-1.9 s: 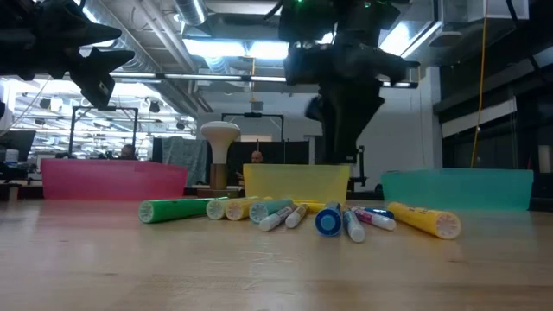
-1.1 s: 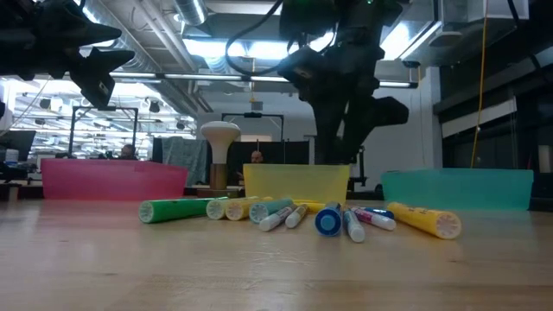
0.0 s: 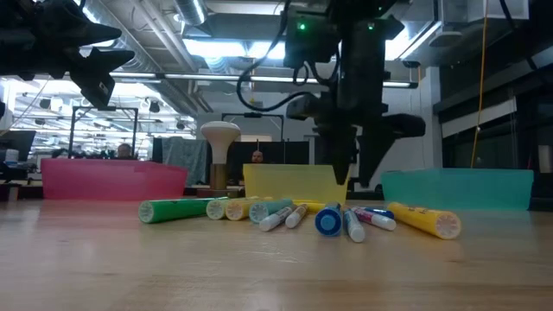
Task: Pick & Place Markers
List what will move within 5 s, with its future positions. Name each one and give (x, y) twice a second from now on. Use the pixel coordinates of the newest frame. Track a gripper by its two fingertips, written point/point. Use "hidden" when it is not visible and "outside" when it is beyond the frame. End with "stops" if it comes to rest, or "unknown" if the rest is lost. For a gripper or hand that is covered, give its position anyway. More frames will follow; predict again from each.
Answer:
thin blue-capped marker: (366, 213) (366, 213) (366, 213) (367, 213) (367, 213) (369, 211) (371, 211) (372, 211) (378, 211) stops
thick yellow marker: (423, 220) (423, 220) (423, 220) (423, 220) (423, 220) (432, 220) (433, 220) (431, 220) (493, 224) hidden hidden
robot's right gripper: (342, 184)/(362, 186) (361, 188)/(383, 189) (364, 201)/(385, 200) (357, 201)/(378, 200) (356, 210)/(377, 208) (360, 213)/(381, 210) (363, 217)/(386, 214) (360, 219)/(382, 218) (365, 219)/(369, 219) stops

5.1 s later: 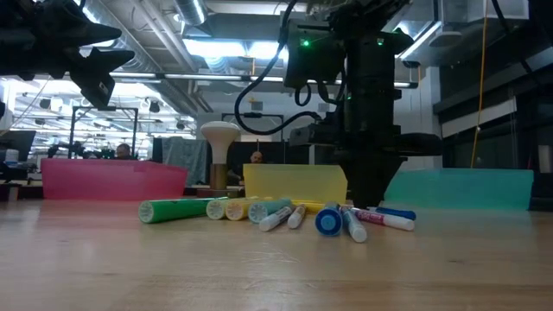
thin blue-capped marker: (378, 211) (372, 194) (360, 176) (330, 150) (305, 130) hidden hidden hidden hidden hidden hidden
thick yellow marker: hidden hidden hidden hidden hidden hidden hidden hidden (549, 221) (529, 223) (487, 223)
robot's right gripper: (363, 220)/(367, 219) (364, 210)/(368, 210) (340, 169)/(344, 170) (298, 127)/(301, 128) (303, 130)/(305, 130) (297, 128)/(310, 131) (288, 123)/(301, 128) (295, 113)/(306, 120) (315, 95)/(331, 107) (350, 116)/(371, 122) (356, 164)/(378, 165)

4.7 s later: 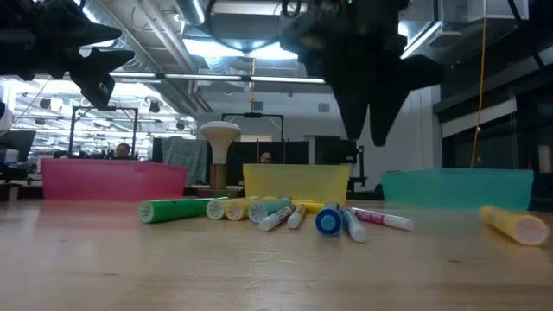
pink and white marker: (377, 218) (377, 218) (376, 217) (374, 217) (374, 217) (378, 217) (382, 217) (386, 217) (374, 195) (347, 149) (299, 110)
blue and white Expo marker: (354, 225) (354, 225) (361, 225) (371, 226) (382, 226) (396, 226) (404, 225) stops
thick yellow marker: (513, 225) (464, 222) (451, 221) (457, 222) (459, 222) (449, 220) (448, 220) (458, 221) (456, 221) (458, 221) (449, 220)
thick blue marker: (329, 219) (329, 219) (333, 219) (339, 220) (342, 220) (337, 220) (337, 220) (333, 220) stops
robot's right gripper: (355, 139)/(377, 143) (354, 174)/(375, 174) (352, 195)/(373, 192) (346, 206)/(368, 204) (350, 208)/(372, 206) (355, 219)/(377, 216) (354, 219)/(366, 217) (351, 218)/(355, 218) (352, 202)/(356, 202) (332, 151)/(336, 152) (294, 109)/(297, 110)

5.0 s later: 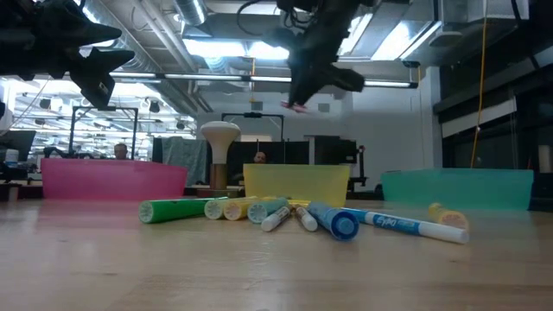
pink and white marker: (296, 107) (294, 109) (303, 143) hidden hidden hidden hidden hidden hidden hidden hidden
yellow plastic bin: (296, 184) (296, 184) (296, 184) (296, 184) (296, 184) (309, 184) stops
robot's right gripper: (292, 107)/(295, 109) (290, 108)/(292, 109) (298, 140)/(300, 140) (295, 170)/(298, 170) (282, 162)/(302, 170) (296, 149)/(316, 158) (296, 149)/(315, 154) (275, 109)/(294, 121) (317, 154)/(318, 154) (317, 167)/(317, 167) (314, 168)/(314, 168)

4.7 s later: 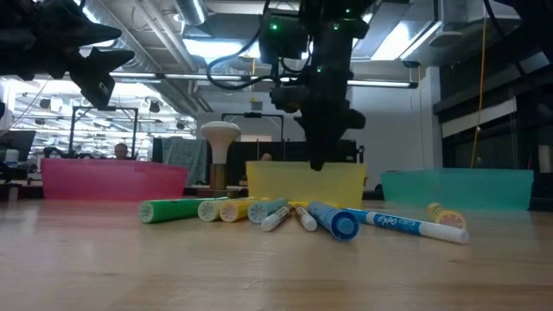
yellow plastic bin: (306, 184) (304, 184) (302, 184) (295, 184) stops
robot's right gripper: (316, 168)/(316, 168) (313, 168)/(313, 168) (302, 165)/(302, 165) (293, 162)/(293, 162) (293, 158)/(293, 158) (303, 129)/(303, 129) (340, 110)/(340, 110) (355, 124)/(358, 125) (363, 142)/(380, 144) (357, 185)/(386, 181) (353, 208)/(384, 202)

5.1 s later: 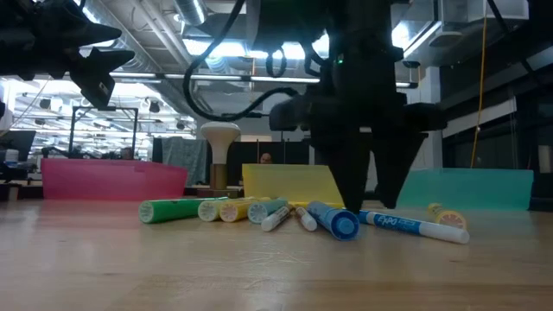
blue and white Expo marker: (404, 225) (404, 225) (404, 225) (404, 225) (404, 225) (406, 224) (409, 222) (393, 184) (312, 116) (294, 114) (301, 132)
thick yellow marker: (447, 219) (447, 219) (447, 219) (447, 219) (447, 219) (456, 221) (470, 221) (472, 222) (439, 219) (432, 219) (456, 220)
robot's right gripper: (352, 210)/(384, 204) (350, 218)/(382, 212) (356, 229)/(390, 223) (358, 231)/(391, 225) (364, 232)/(386, 229) (369, 232)/(374, 231) (366, 224)/(371, 224) (360, 188)/(364, 188) (293, 112)/(296, 114) (282, 112)/(285, 113) (292, 127)/(294, 128)

